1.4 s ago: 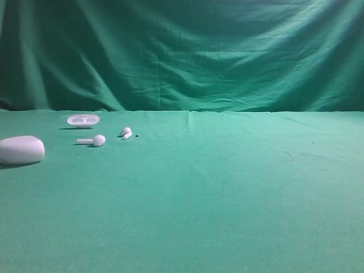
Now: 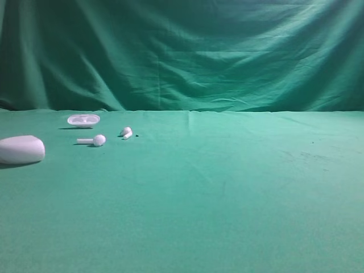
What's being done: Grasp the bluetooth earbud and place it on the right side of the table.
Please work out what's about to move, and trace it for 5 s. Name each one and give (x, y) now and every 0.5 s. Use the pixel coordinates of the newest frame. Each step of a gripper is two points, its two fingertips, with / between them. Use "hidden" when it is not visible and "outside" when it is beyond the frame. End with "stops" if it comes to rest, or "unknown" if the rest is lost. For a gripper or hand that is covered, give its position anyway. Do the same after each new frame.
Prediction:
white bluetooth earbud: (126, 133) (126, 133) (126, 133) (126, 133) (126, 133) (126, 133) (128, 127) (132, 116) (135, 106) (177, 46) (243, 60)
black robot gripper: outside outside outside (179, 47)/(188, 50) (139, 81)/(166, 83) (111, 119)/(149, 117) (113, 125)/(146, 121) (121, 117)/(143, 115) (128, 109)/(141, 108) (171, 47)/(184, 48) (233, 62)/(251, 62)

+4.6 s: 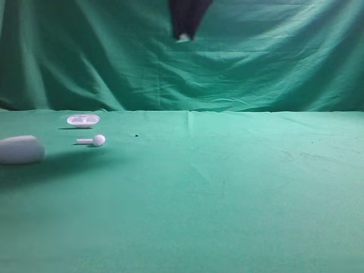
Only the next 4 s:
white bluetooth earbud: (183, 38) (249, 65) (299, 105) (348, 146) stops
black robot gripper: (177, 39)/(190, 39) (238, 67)/(257, 67) (282, 107)/(310, 107) (326, 147)/(362, 147) outside outside outside outside outside

